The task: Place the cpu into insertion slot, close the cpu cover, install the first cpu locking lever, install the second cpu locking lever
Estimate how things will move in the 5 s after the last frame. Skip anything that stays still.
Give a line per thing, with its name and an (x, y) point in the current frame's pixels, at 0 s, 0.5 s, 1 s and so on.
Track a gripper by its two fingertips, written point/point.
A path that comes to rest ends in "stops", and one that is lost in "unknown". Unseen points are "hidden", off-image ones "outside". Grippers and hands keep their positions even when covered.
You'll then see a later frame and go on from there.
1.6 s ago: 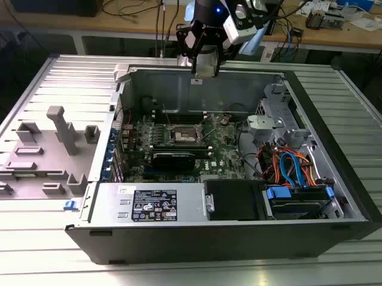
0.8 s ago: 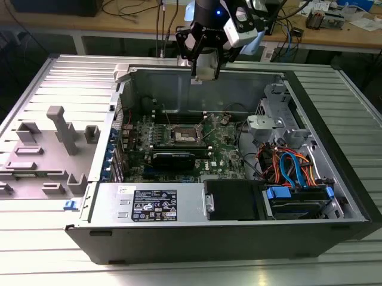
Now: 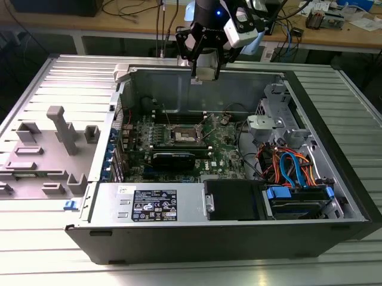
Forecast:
silver CPU chip: (205, 74) (205, 74) (205, 75) (205, 75) (205, 75) (205, 76) (205, 77) (205, 78) (205, 79) stops
gripper: (214, 76)/(195, 75) (214, 77)/(195, 75) (214, 77)/(195, 75) (214, 78)/(195, 77) (215, 78)/(195, 76) (215, 79)/(195, 77) (215, 80)/(196, 78) (215, 82)/(195, 79) (216, 82)/(196, 79) stops

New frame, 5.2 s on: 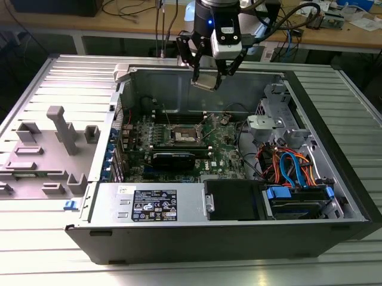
gripper: (216, 86)/(197, 81) (216, 86)/(197, 81) (216, 86)/(197, 81) (216, 87)/(197, 81) (216, 89)/(198, 82) (215, 91)/(198, 84) (213, 93)/(196, 85) stops

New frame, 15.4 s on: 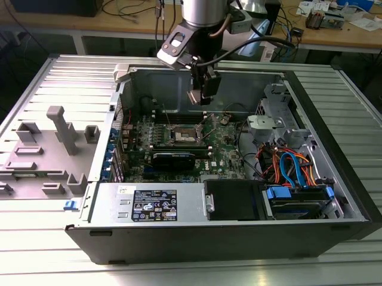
silver CPU chip: (199, 96) (199, 96) (198, 98) (197, 99) (197, 99) (197, 100) (196, 102) (196, 103) (196, 105) (195, 107) (193, 110)
gripper: (204, 104)/(198, 92) (204, 104)/(198, 92) (201, 105)/(196, 92) (200, 107)/(196, 94) (200, 107)/(196, 94) (200, 107)/(196, 94) (200, 107)/(196, 94) (199, 110)/(197, 98) (197, 114)/(196, 101) (197, 117)/(195, 104) (193, 121)/(192, 108)

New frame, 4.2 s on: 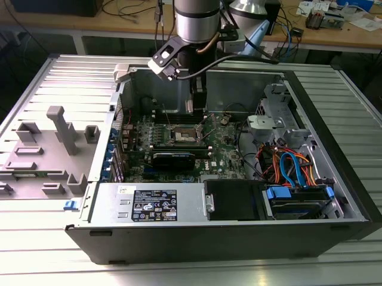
silver CPU chip: (196, 105) (194, 108) (192, 111) (190, 114) (190, 114) (190, 114) (190, 114) (190, 115) (188, 116) (187, 117) (187, 120)
gripper: (197, 115)/(196, 102) (195, 119)/(194, 106) (192, 121)/(191, 109) (191, 122)/(190, 110) (191, 122)/(190, 110) (191, 123)/(190, 110) (191, 123)/(190, 110) (191, 123)/(190, 110) (190, 123)/(189, 111) (188, 125)/(187, 112) (188, 128)/(187, 116)

